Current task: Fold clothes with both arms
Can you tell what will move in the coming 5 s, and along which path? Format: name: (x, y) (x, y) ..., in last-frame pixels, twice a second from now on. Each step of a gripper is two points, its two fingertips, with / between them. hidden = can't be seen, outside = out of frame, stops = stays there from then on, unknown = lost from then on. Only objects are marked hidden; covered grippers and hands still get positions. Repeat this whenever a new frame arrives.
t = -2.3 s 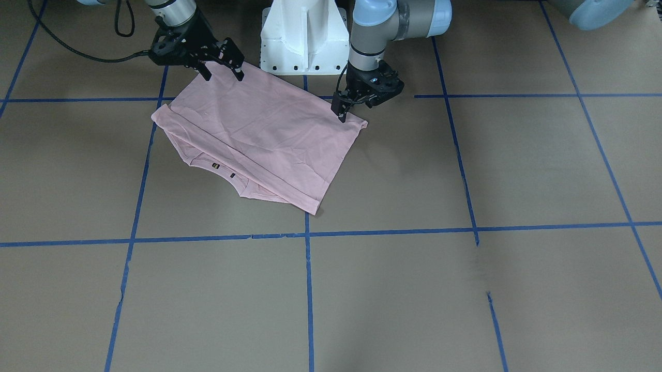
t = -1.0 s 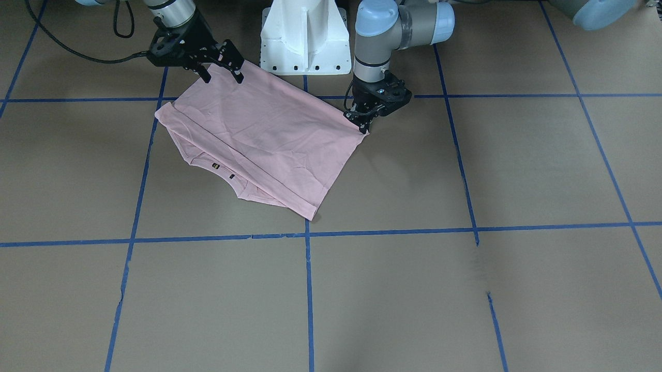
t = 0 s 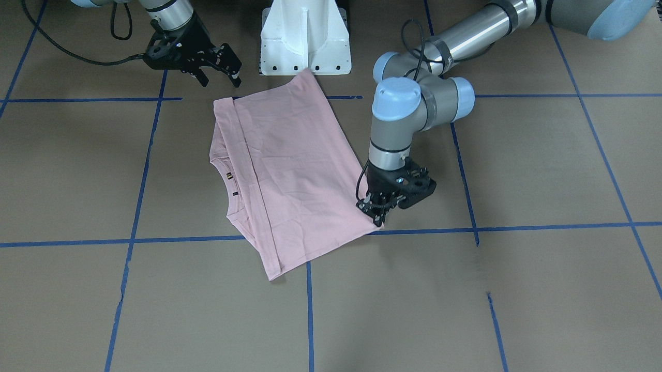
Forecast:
pink shirt: (291, 175) (298, 187) (304, 200) (309, 209) stops
robot's left gripper: (378, 223)/(378, 223) (366, 259)/(366, 259) (374, 280)/(374, 281) (378, 286)/(371, 289) (388, 243)/(360, 254) (386, 163)/(361, 176) (368, 114)/(348, 131) (364, 106)/(345, 123) (360, 106)/(344, 120) (351, 112)/(349, 113) (348, 102)/(347, 103)
robot's right gripper: (239, 86)/(208, 85) (237, 92)/(207, 91) (236, 94)/(206, 92) (234, 96)/(204, 94) (231, 103)/(200, 101) (228, 107)/(195, 107) stops

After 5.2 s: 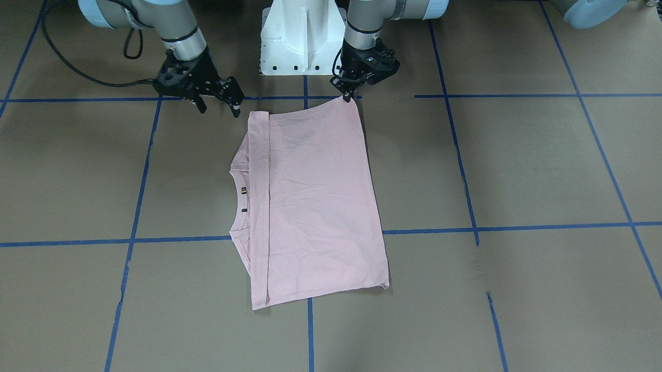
pink shirt: (310, 205) (310, 205) (310, 205) (310, 205) (310, 203) (311, 196) (311, 189) (312, 185) (312, 187) (310, 202) (309, 216)
robot's left gripper: (347, 101)/(346, 102) (345, 100)/(345, 101) (345, 100)/(344, 101) (347, 101)/(346, 101) (347, 101)/(346, 101) (346, 100)/(345, 101) (346, 86)/(346, 86) (345, 71)/(345, 71) (354, 115)/(353, 115) (361, 155)/(361, 155) (399, 241)/(386, 247)
robot's right gripper: (238, 117)/(208, 113) (264, 132)/(237, 122) (268, 138)/(242, 126) (267, 137)/(247, 128) (261, 133)/(259, 132) (262, 129)/(261, 129) (258, 116)/(257, 115) (261, 106)/(260, 105) (263, 140)/(261, 140) (269, 186)/(268, 186) (269, 262)/(264, 260)

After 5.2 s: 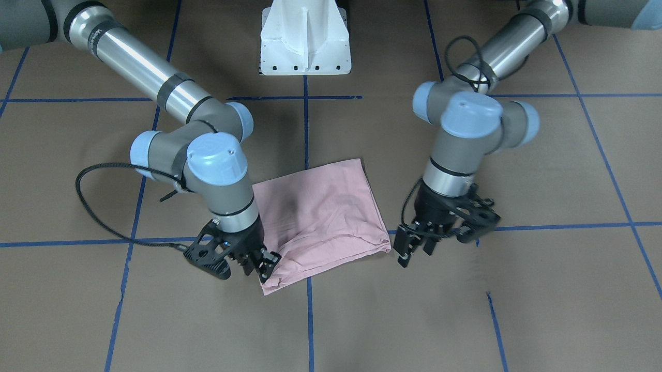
robot's left gripper: (422, 255)/(403, 264) (453, 256)/(421, 267) (537, 224)/(500, 224) outside/(623, 191) outside outside outside outside outside outside outside
robot's right gripper: (265, 281)/(251, 274) (222, 318)/(184, 301) (66, 296)/(15, 291) outside outside outside outside outside outside outside outside

